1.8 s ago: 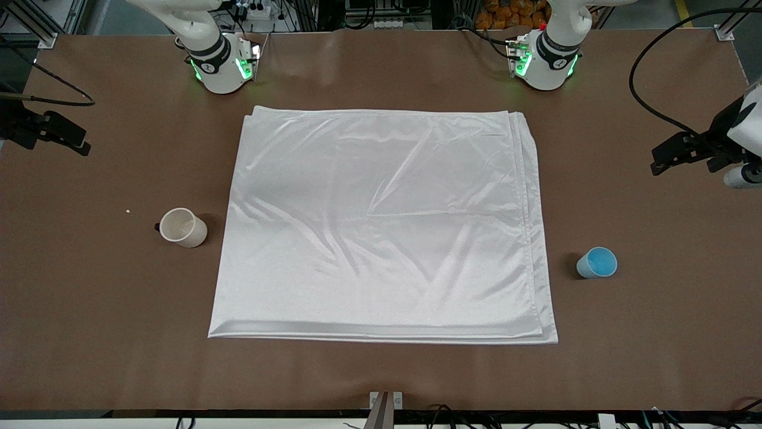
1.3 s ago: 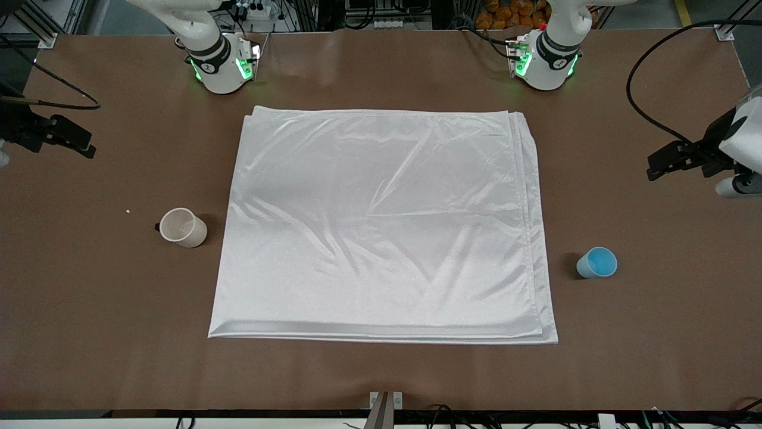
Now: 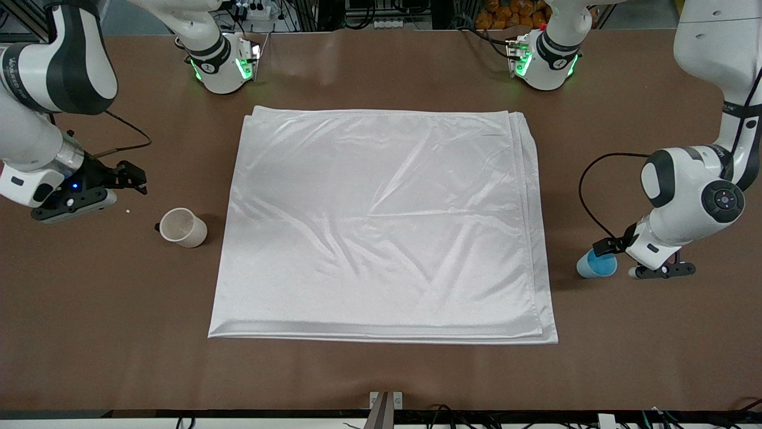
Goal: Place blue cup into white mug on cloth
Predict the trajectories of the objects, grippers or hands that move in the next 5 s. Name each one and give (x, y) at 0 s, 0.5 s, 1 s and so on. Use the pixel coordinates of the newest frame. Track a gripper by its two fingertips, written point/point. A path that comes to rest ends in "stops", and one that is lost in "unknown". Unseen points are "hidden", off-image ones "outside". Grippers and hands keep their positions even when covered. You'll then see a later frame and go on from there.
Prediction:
white mug: (182, 228) (182, 228) (182, 228) (182, 228) (182, 228) (182, 228) (182, 228) (182, 228) (181, 229) (197, 228) (248, 224)
blue cup: (596, 263) (596, 263) (596, 263) (594, 263) (594, 264) (592, 265) (599, 259) (609, 250) (613, 245) stops
left gripper: (144, 194)/(145, 184) (144, 203)/(149, 194) (141, 228)/(153, 211) (142, 248)/(159, 218) (148, 249)/(160, 217) (154, 248)/(162, 217) (157, 245)/(163, 218) (158, 238)/(162, 221) (157, 232)/(159, 225) (172, 232)/(175, 225) (224, 226)/(227, 219)
right gripper: (594, 245)/(599, 256) (588, 252)/(595, 263) (590, 255)/(597, 266) (594, 257)/(602, 266) (595, 259)/(604, 268) (594, 259)/(603, 268) (602, 252)/(610, 263) (613, 244)/(620, 257) (617, 238)/(625, 251) stops

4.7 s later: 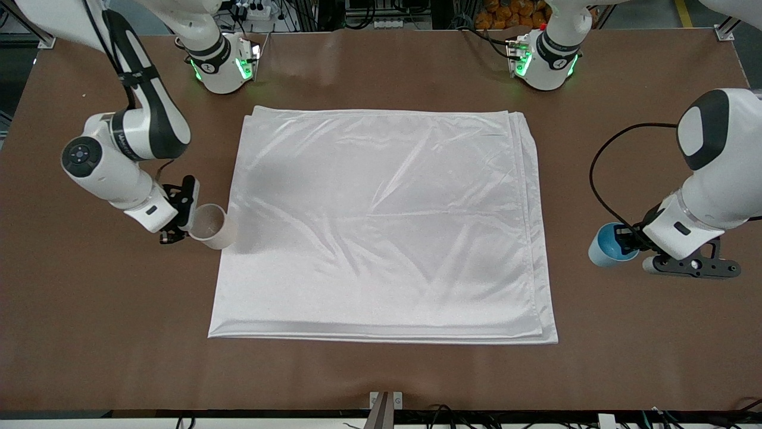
white mug: (211, 226) (274, 221) (326, 220) (354, 219) (359, 221) stops
blue cup: (613, 244) (608, 241) (595, 236) (588, 233) (567, 226) (543, 219) (510, 212) (440, 200) (391, 203) (374, 205) (361, 209)
left gripper: (186, 230)/(189, 223) (251, 223)/(255, 216) (305, 220)/(310, 213) (334, 218)/(340, 211) (340, 219)/(346, 212) (334, 224)/(350, 211) (311, 224)/(348, 200) (243, 204)/(290, 177) (191, 179)/(229, 148) (166, 173)/(181, 152) (147, 172)/(148, 159)
right gripper: (617, 237)/(624, 251) (611, 234)/(619, 248) (597, 228)/(606, 243) (591, 225)/(600, 240) (570, 218)/(579, 231) (545, 211)/(553, 223) (510, 204)/(518, 216) (440, 196)/(449, 205) (392, 199)/(401, 207) (375, 203)/(383, 210) (362, 206)/(370, 214)

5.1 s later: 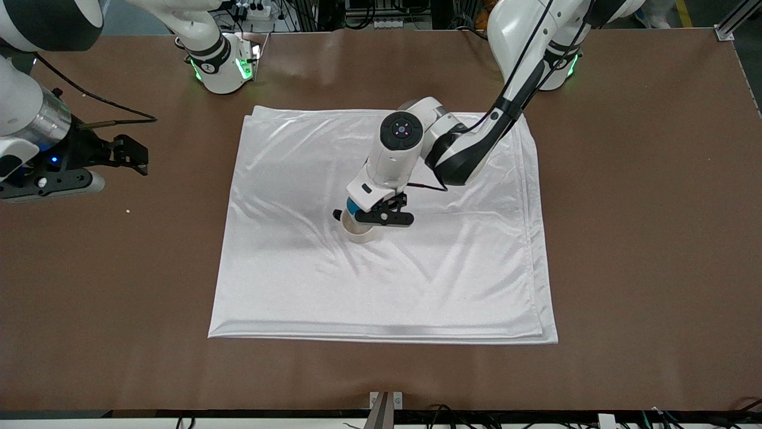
right gripper: (361, 207)/(369, 214) (358, 213)/(368, 219) (358, 218)/(368, 223) (361, 220)/(375, 228) (402, 222)/(412, 235) (477, 230)/(487, 241) (538, 228)/(546, 239) (582, 225)/(589, 237) (599, 224)/(605, 236) (622, 216)/(627, 228) (640, 199)/(644, 210)

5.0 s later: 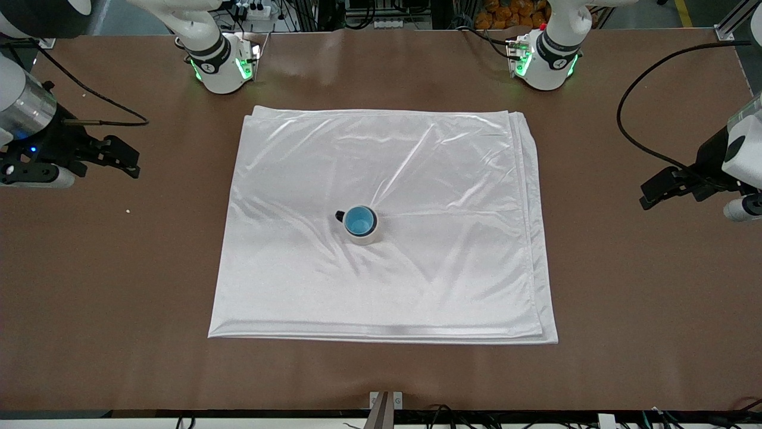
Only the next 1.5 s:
left gripper: (137, 178)/(139, 167) (130, 180)/(132, 169) (125, 183)/(128, 173) (120, 184)/(123, 174)
right gripper: (641, 199)/(644, 210) (655, 176)/(660, 186) (661, 172)/(665, 182) (663, 169)/(667, 179)

